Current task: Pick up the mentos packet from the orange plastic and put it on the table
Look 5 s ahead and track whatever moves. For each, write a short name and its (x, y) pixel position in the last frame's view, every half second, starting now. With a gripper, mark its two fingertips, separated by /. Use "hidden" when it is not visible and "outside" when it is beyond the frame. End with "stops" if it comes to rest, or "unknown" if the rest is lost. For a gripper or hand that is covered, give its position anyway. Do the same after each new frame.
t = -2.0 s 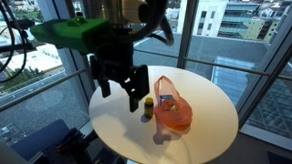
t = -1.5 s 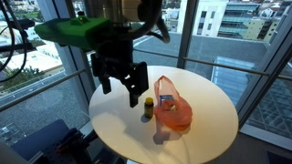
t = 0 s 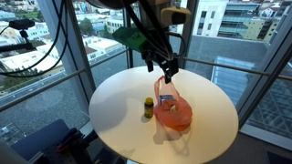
gripper: (167, 83)/(151, 72) (177, 92)/(163, 80) (181, 93)/(167, 82) (181, 94)/(167, 82) (178, 98)/(165, 86) (179, 100)/(167, 89) (180, 104)/(169, 93) (175, 104)/(166, 95) (173, 101)/(165, 92) (176, 99)/(168, 90) (179, 97)/(171, 88)

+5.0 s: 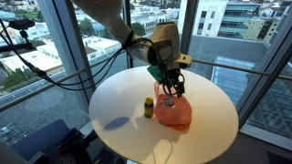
orange plastic bag: (172, 108) (172, 109) (172, 110) (172, 110) (174, 111) (176, 113) stops
gripper: (179, 97)/(171, 88) (176, 103)/(169, 93) (173, 107)/(166, 97) (172, 106)/(166, 97) (172, 107)/(166, 98) (172, 107)/(168, 100) (172, 100)/(171, 99) (174, 98)/(171, 94) (174, 102)/(168, 93) (172, 106)/(166, 97) (171, 111)/(165, 102)

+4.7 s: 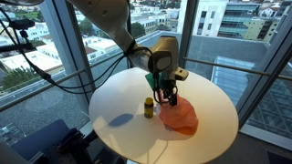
blue mentos packet: (171, 103) (171, 104) (173, 103) (175, 102) (180, 98) (186, 93) (191, 90) (197, 92) (203, 98) (204, 98) (186, 90)
orange plastic bag: (177, 113) (178, 113) (180, 115) (182, 116) (183, 114) (184, 113) (185, 111) (186, 112) (187, 113) (188, 113) (187, 109)
gripper: (172, 109)/(166, 99) (171, 112)/(165, 102) (170, 111)/(167, 105) (171, 109)/(168, 105) (175, 104)/(172, 100) (179, 100)/(176, 95) (186, 97)/(183, 93) (190, 98)/(187, 95) (196, 106)/(193, 102) (198, 107)/(194, 103) (181, 98)/(177, 94)

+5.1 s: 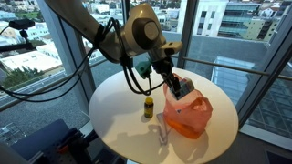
blue mentos packet: (183, 88) (162, 82) (151, 82) (141, 83) (137, 90) (134, 98) (133, 105) stops
gripper: (179, 97)/(175, 93) (159, 89)/(155, 86) (140, 89)/(135, 85) (137, 90)/(132, 87) (134, 95)/(129, 91) (131, 103)/(126, 99) (131, 109)/(126, 105) (134, 110)/(126, 105) (134, 103)/(123, 97) (134, 90)/(124, 84) (133, 79)/(122, 73)

